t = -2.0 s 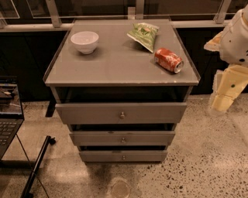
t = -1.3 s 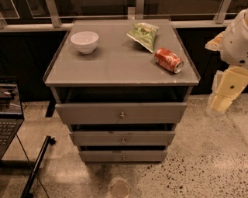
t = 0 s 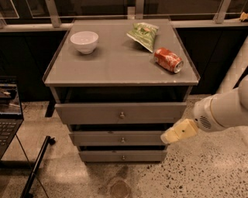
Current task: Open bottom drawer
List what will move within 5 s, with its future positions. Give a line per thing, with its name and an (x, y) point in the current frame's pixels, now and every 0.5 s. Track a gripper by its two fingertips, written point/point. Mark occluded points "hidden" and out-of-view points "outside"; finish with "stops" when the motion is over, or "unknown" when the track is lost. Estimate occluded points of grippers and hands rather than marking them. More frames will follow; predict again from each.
robot gripper with yellow fingers: (163, 140)/(165, 135) (167, 125)/(168, 122) (172, 119)/(173, 117) (173, 122)/(175, 120) (166, 140)/(169, 137) (165, 137)/(167, 135) (162, 141)/(164, 139) (159, 146)/(161, 144) (159, 149)/(161, 147) (160, 160)/(163, 158) (162, 171)/(164, 168)

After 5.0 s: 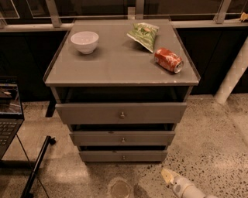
robot gripper with yellow fingers: (162, 171)/(164, 168) (159, 170)/(161, 168) (157, 166)/(159, 164) (156, 162)/(158, 160) (154, 154)/(156, 152) (153, 150)/(155, 148) (153, 148)/(155, 147) stops

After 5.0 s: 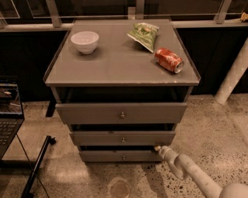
grey wooden drawer: (123, 153) (123, 153) (123, 153) (123, 154) (123, 155) (123, 155) (123, 156) (123, 158) (123, 159) (123, 161) (123, 163)
robot gripper with yellow fingers: (154, 148)/(156, 146) (154, 148)/(156, 146) (153, 148)/(155, 146) (153, 148)/(155, 146) (151, 148)/(153, 147) (152, 149)/(154, 147) (153, 150)/(155, 148) (154, 153)/(155, 150) (154, 156)/(155, 154) (153, 160)/(155, 157) (153, 163)/(155, 161)

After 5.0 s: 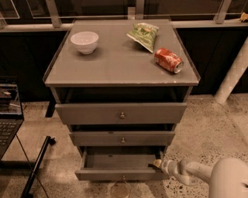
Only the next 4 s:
grey wooden drawer: (123, 163) (123, 166) (123, 169) (123, 170) stops
robot gripper with yellow fingers: (153, 163)/(155, 161) (153, 167)/(155, 165) (153, 170)/(154, 168) (153, 171)/(155, 169) (153, 172)/(155, 170) (157, 169)/(159, 167) (162, 168)/(164, 166) (161, 167)/(164, 166) (160, 166)/(164, 169)

